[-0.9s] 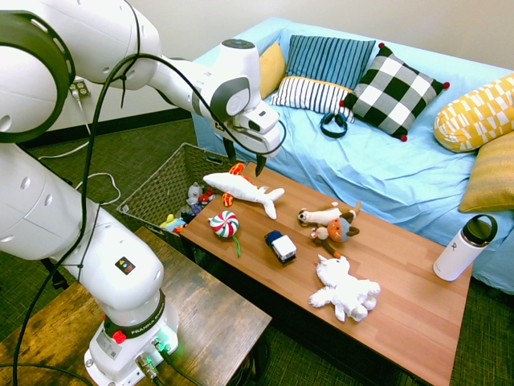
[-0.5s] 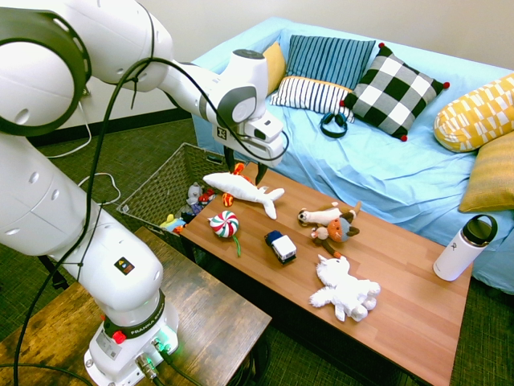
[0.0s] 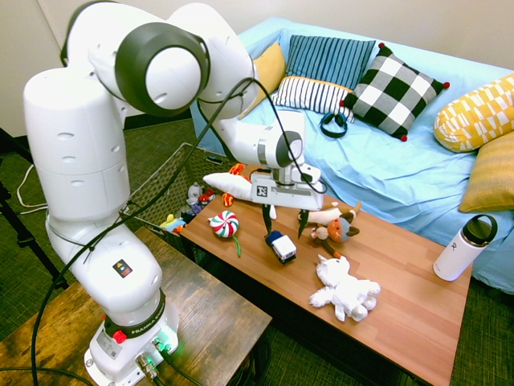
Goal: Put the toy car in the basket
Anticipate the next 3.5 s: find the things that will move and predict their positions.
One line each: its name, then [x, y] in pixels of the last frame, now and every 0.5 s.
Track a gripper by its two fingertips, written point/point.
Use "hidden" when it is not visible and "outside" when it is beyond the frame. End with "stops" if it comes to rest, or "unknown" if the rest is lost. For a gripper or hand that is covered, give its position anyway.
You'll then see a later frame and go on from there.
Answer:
blue and white toy car: [280, 247] [280, 247] [282, 248] [284, 248] [258, 228] [230, 205] [199, 194] [174, 187]
robot gripper: [269, 235]/[299, 239] [271, 246]/[302, 249] [272, 252]/[300, 253] [272, 258]/[298, 257] [247, 237]/[271, 236] [219, 215]/[242, 213] [190, 203]/[210, 200] [167, 195]/[185, 191]

